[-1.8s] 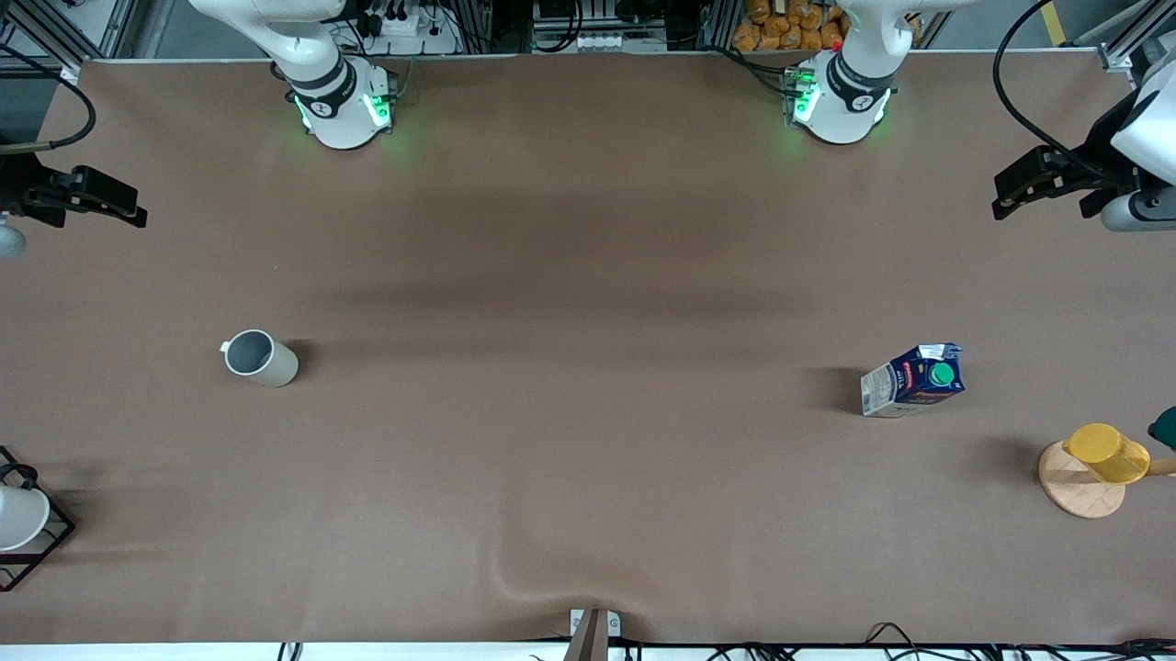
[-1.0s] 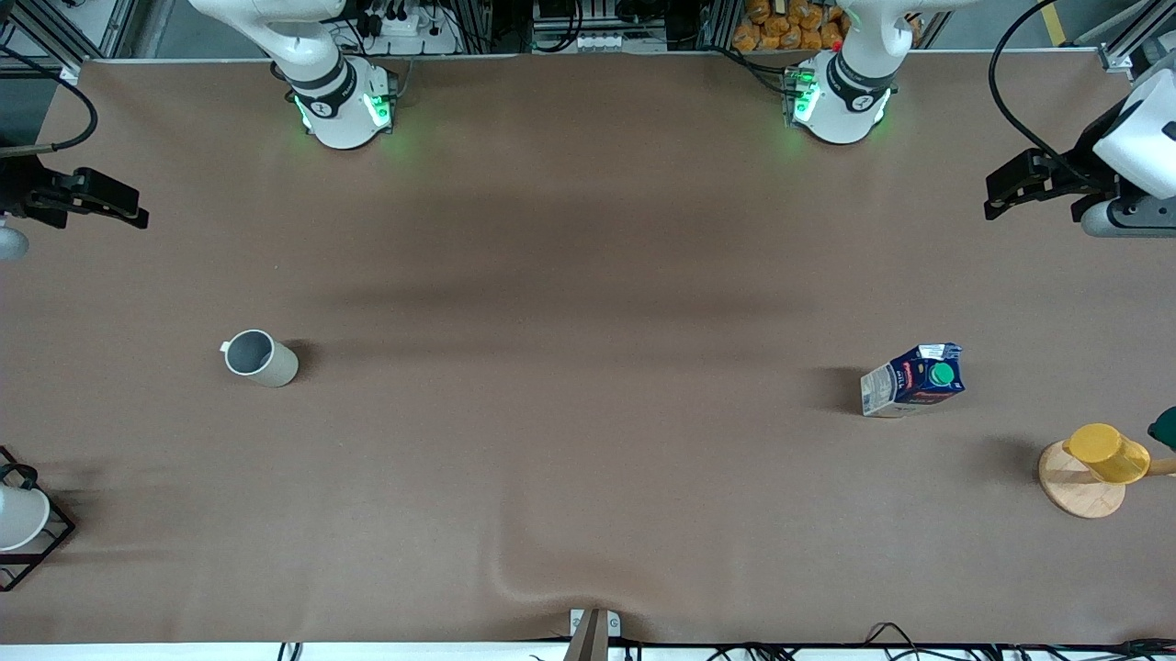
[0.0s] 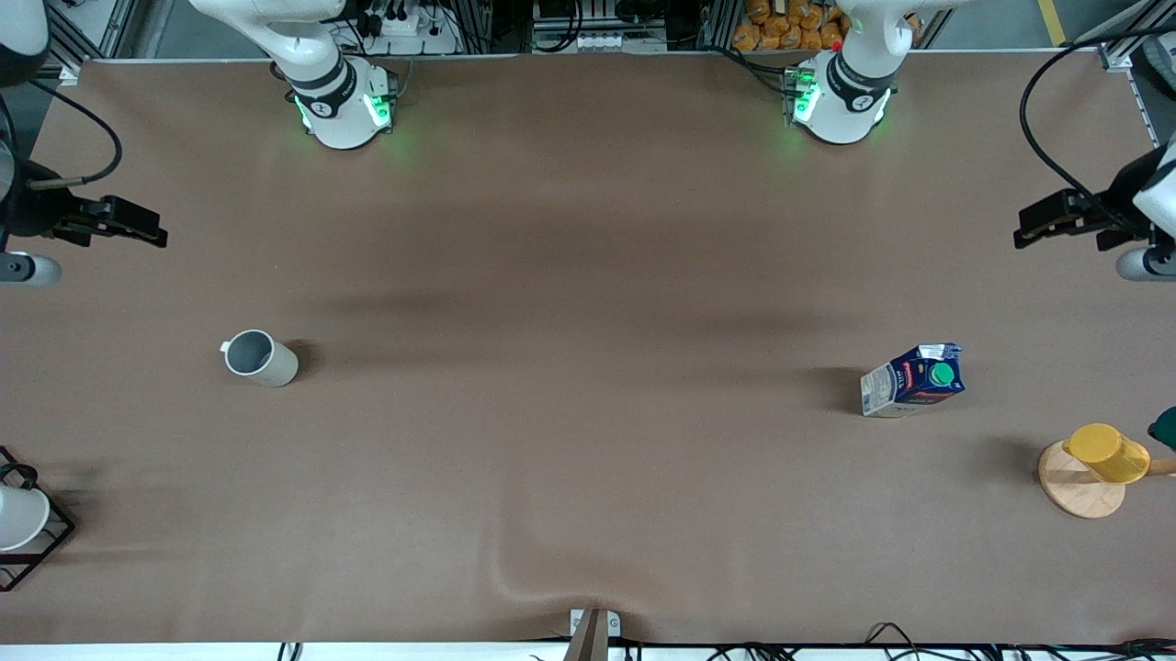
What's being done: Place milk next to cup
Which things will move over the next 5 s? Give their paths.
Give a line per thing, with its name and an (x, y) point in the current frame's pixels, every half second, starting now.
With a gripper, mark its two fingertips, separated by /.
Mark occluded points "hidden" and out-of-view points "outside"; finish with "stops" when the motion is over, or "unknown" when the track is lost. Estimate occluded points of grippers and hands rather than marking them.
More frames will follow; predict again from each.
grey cup: (259, 358) (259, 358) (259, 358) (259, 358) (259, 358) (259, 358) (259, 356) (258, 352) (316, 355) (432, 343) (542, 336)
blue and white milk carton: (911, 380) (911, 380) (911, 380) (911, 380) (915, 379) (925, 376) (937, 372) (952, 365) (957, 358) (959, 349) (959, 347)
robot's left gripper: (1018, 242)/(1094, 244) (995, 307)/(1064, 306) (967, 355)/(1031, 355) (922, 376)/(981, 372) (915, 373)/(970, 370) (928, 371)/(956, 370) (960, 356)/(985, 353) (969, 353)/(995, 349) (971, 346)/(997, 342) (973, 336)/(999, 332) (973, 336)/(999, 331)
robot's right gripper: (92, 239)/(162, 239) (139, 280)/(200, 271) (166, 321)/(221, 307) (169, 352)/(217, 332) (190, 377)/(233, 346) (199, 375)/(240, 343) (215, 373)/(240, 353) (228, 366)/(230, 364) (278, 372)/(280, 370) (395, 364)/(397, 361) (515, 345)/(518, 343)

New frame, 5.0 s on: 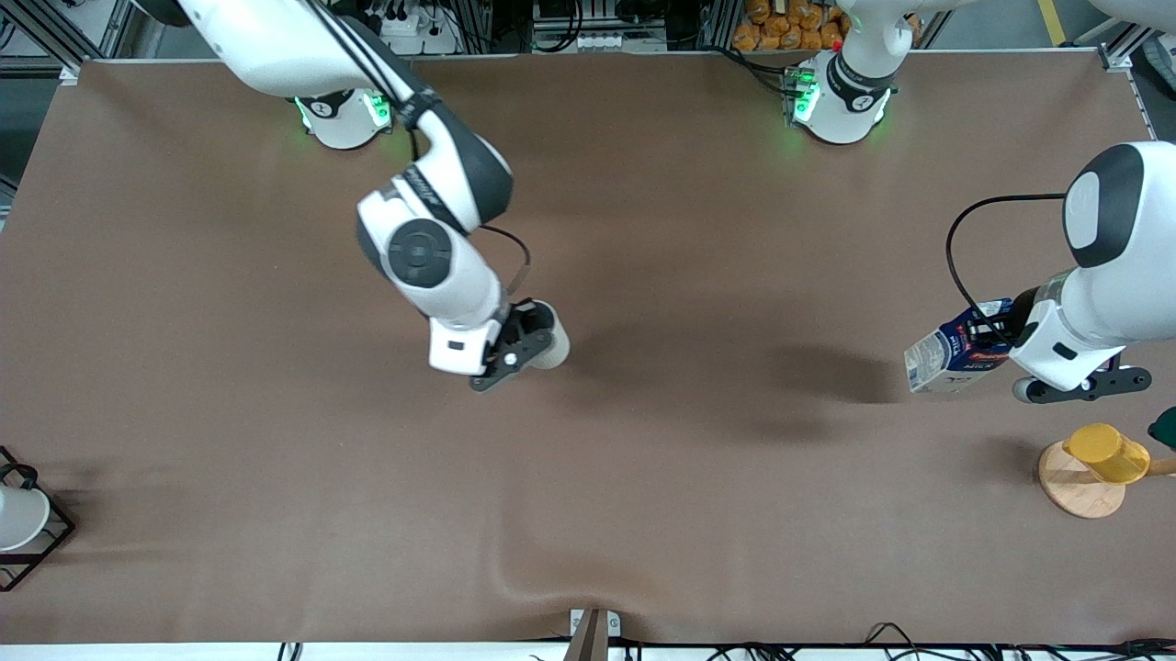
grey cup: (540, 336) (584, 345) (584, 356) stops
blue and white milk carton: (959, 347) (957, 347) (956, 347) (856, 329) (755, 310) (654, 291) (598, 284) (589, 290) stops
robot's left gripper: (973, 336)/(999, 331) (973, 335)/(999, 331) (970, 334)/(997, 330) (918, 311)/(945, 307) (786, 277)/(812, 273) (651, 263)/(677, 260) (586, 263)/(610, 261) (588, 282)/(611, 279) (588, 280)/(611, 278) (586, 278)/(611, 276) (575, 282)/(624, 274)
robot's right gripper: (511, 345)/(514, 343) (561, 347)/(564, 346) (546, 357)/(572, 346) (489, 378)/(542, 361) (371, 396)/(429, 377) (249, 365)/(313, 351) (139, 314)/(202, 299) (99, 267)/(166, 253) (76, 212)/(150, 203) (67, 210)/(142, 203) (58, 212)/(134, 205)

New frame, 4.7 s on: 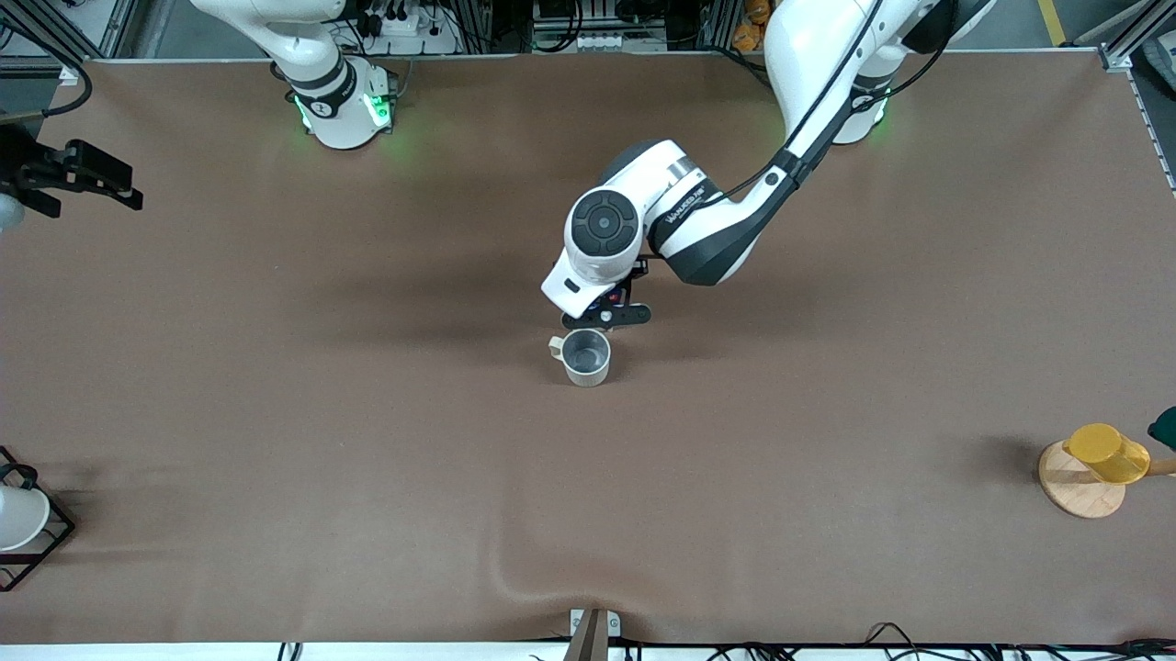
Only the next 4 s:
robot's left gripper: (584, 279)/(614, 276) (571, 283)/(624, 274) (616, 275)/(675, 260) (752, 303)/(815, 278) (828, 309)/(897, 292) (923, 281)/(997, 277) (975, 241)/(1057, 247) (982, 253)/(1062, 258) (978, 243)/(1057, 247)
robot's right gripper: (63, 210)/(139, 203) (57, 214)/(133, 208) (63, 234)/(137, 231) (76, 241)/(149, 239) (82, 241)/(155, 239) stops

